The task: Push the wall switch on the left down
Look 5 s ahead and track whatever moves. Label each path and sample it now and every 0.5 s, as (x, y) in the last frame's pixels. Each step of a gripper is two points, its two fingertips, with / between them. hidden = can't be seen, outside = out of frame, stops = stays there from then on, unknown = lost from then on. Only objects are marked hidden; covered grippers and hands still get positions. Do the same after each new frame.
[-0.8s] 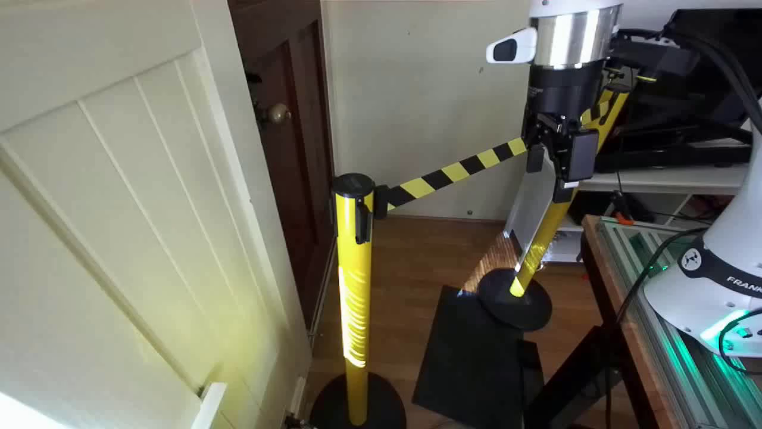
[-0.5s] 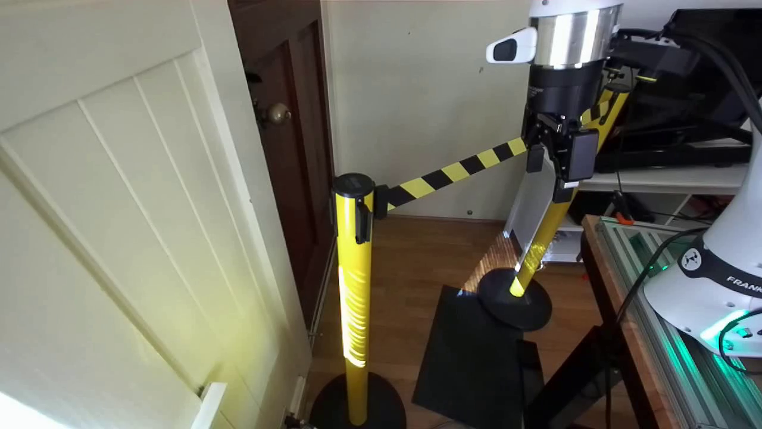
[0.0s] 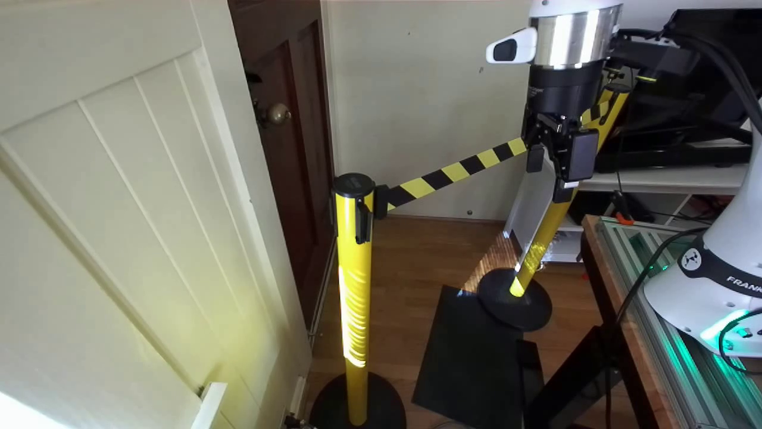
black two-finger robot gripper: (561, 199)/(533, 169) (530, 134)/(505, 112) (499, 70)/(477, 55) (470, 10)/(451, 1) outside outside outside outside outside outside outside

